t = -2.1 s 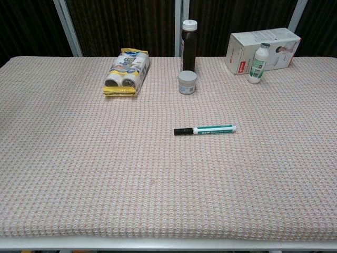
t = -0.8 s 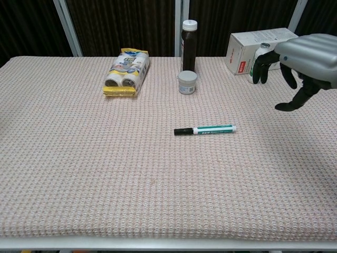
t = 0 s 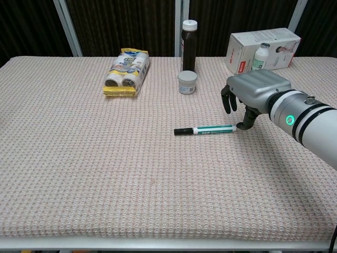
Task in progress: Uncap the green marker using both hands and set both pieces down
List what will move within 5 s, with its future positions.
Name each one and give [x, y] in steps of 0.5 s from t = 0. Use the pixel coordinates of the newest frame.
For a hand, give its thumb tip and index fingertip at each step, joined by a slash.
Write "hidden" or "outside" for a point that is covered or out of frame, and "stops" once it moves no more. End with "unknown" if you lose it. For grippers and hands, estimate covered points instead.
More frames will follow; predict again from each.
green and white marker: [211, 130] [211, 130] [211, 130] [211, 131] [215, 126] [228, 94] [232, 67] [228, 55] [205, 56] [195, 65] [193, 73]
black marker cap: [183, 132] [183, 132] [183, 132] [184, 133] [190, 134] [200, 100] [201, 70] [196, 56] [175, 60] [165, 69] [164, 77]
left hand: outside outside outside outside outside outside outside [62, 74]/[69, 34] [91, 68]/[94, 40] [113, 67]/[108, 45] [113, 81]/[112, 59]
right hand: [238, 125]/[229, 112] [226, 133]/[220, 123] [224, 137]/[216, 125] [222, 135]/[215, 126] [226, 129]/[219, 121] [238, 98]/[231, 89] [240, 73]/[234, 63] [236, 62]/[231, 51] [214, 62]/[210, 50] [204, 70]/[199, 59] [203, 78]/[197, 68]

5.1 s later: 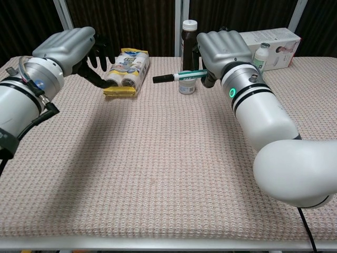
green and white marker: [193, 75] [184, 80] [180, 79] [174, 80] [171, 82] [169, 82] [173, 81] [196, 84] [221, 97] [218, 115] [217, 114]
black marker cap: [163, 79] [155, 84] [150, 82] [145, 84] [142, 85] [140, 87] [134, 84] [107, 78] [82, 89] [91, 114] [105, 116]
left hand: [113, 83]/[113, 62] [125, 85]/[124, 67] [141, 92]/[140, 75] [145, 91]/[143, 73] [145, 91]/[141, 75] [144, 91]/[140, 80] [139, 87]/[135, 78] [114, 80]/[110, 72] [84, 88]/[80, 79] [74, 99]/[68, 79] [56, 76]/[39, 29]
right hand: [203, 80]/[196, 70] [193, 85]/[187, 75] [189, 84]/[183, 74] [184, 85]/[178, 75] [181, 87]/[175, 77] [179, 87]/[173, 77] [184, 85]/[178, 76] [209, 88]/[202, 78] [233, 101]/[227, 89] [239, 113]/[231, 91] [254, 87]/[243, 48]

